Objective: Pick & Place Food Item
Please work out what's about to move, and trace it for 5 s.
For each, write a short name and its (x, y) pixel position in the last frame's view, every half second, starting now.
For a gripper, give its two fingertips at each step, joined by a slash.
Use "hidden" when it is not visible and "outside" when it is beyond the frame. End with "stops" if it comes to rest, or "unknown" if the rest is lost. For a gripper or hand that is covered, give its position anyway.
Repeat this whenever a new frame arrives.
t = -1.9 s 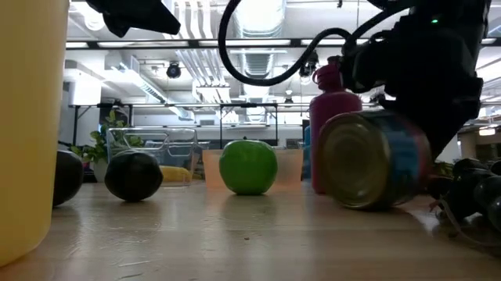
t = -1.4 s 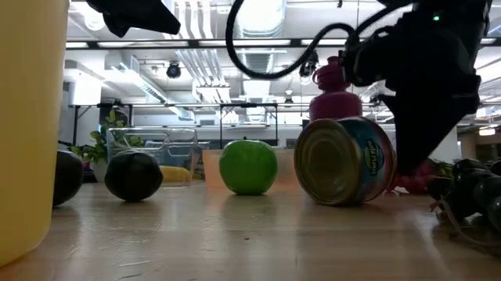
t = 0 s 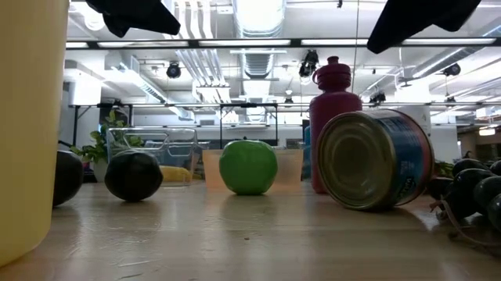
tin can with blue label: (376, 160) (375, 160) (375, 160) (375, 160) (375, 160) (375, 160) (375, 160) (372, 160) (359, 161) (352, 161) (348, 159)
robot's right gripper: (372, 49)/(372, 49) (370, 46)/(370, 46) (347, 17)/(347, 17) (364, 62)/(364, 62) (369, 66)/(369, 66) (372, 73)/(378, 80) (366, 82)/(384, 98) (349, 119)/(379, 131) (335, 142)/(366, 146) (340, 143)/(359, 145) (336, 142)/(354, 145)

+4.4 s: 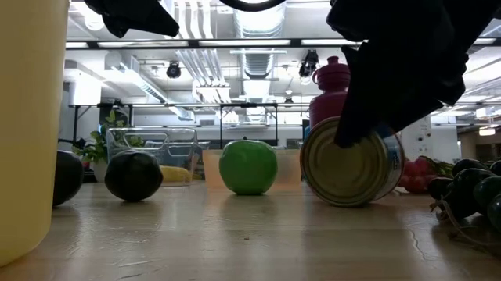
tin can with blue label: (352, 161) (349, 159) (345, 158) (338, 146) (320, 94) (302, 42) (286, 5) (278, 28) (266, 62) (259, 99) (257, 122)
robot's right gripper: (339, 143)/(361, 145) (336, 143)/(354, 145) (334, 142)/(351, 144) (330, 138)/(345, 140) (318, 89)/(331, 97) outside outside (266, 2)/(280, 6) (262, 56)/(276, 60) (245, 85)/(259, 92) (251, 117)/(266, 122)

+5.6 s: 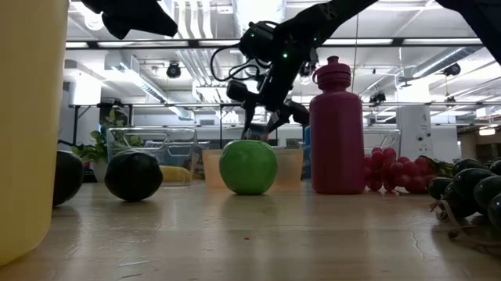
tin can with blue label: (255, 140) (256, 147) (257, 151) hidden hidden hidden hidden hidden hidden hidden hidden
robot's right gripper: (246, 130)/(261, 134) (246, 137)/(261, 141) (247, 141)/(262, 145) (244, 141)/(262, 146) (243, 140)/(262, 145) (244, 101)/(262, 107) (244, 55)/(258, 60) (240, 31)/(246, 34) outside outside outside

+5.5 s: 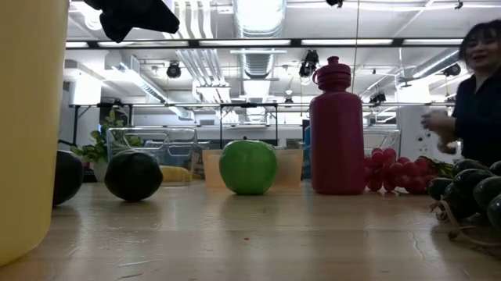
robot's right gripper: (327, 2)/(329, 4) (324, 14)/(329, 19) (322, 26)/(331, 33) (328, 46)/(337, 50) (332, 57)/(340, 59) (329, 62)/(337, 65) (332, 64)/(336, 65) (333, 65)/(336, 66) (333, 63)/(336, 64) (330, 59)/(338, 62) (331, 40)/(342, 48)

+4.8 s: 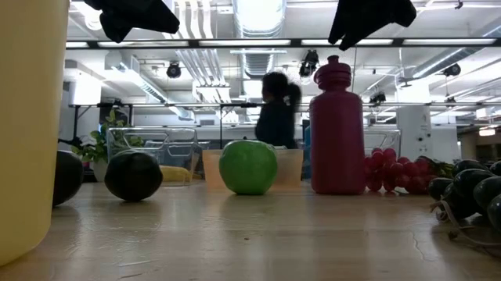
magenta water bottle: (337, 131) (337, 131) (337, 131) (337, 131) (337, 131) (340, 131) (341, 131) (338, 124) (329, 105) (333, 75) (337, 44)
robot's right gripper: (332, 43)/(341, 49) (330, 42)/(342, 50) (330, 42)/(341, 50) (322, 49)/(334, 56) (323, 61)/(335, 66) (327, 66)/(335, 70) (329, 67)/(332, 68) (329, 67)/(333, 68) (319, 41)/(322, 43) outside outside

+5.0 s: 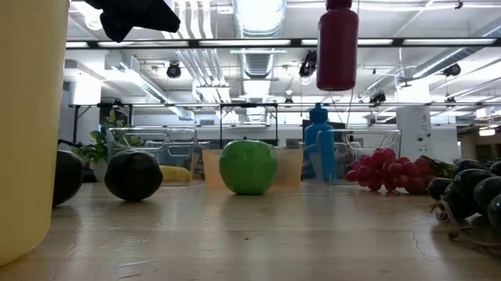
magenta water bottle: (337, 44) (361, 56) (361, 86) (354, 111) (346, 124) (352, 141) stops
robot's left gripper: (177, 28)/(177, 24) (177, 28)/(177, 24) (177, 28)/(177, 24) (177, 28)/(177, 24) (177, 28)/(177, 24) (177, 28)/(177, 24) (177, 28)/(177, 24) (177, 28)/(177, 24) (177, 28)/(177, 24) (178, 22)/(178, 18) outside
robot's right gripper: outside (358, 10)/(363, 11) (356, 48)/(360, 48) (344, 74)/(348, 74) (342, 87)/(346, 87) (345, 104)/(349, 104) (344, 106)/(352, 106) (344, 70)/(353, 72) (341, 21)/(344, 23) outside outside

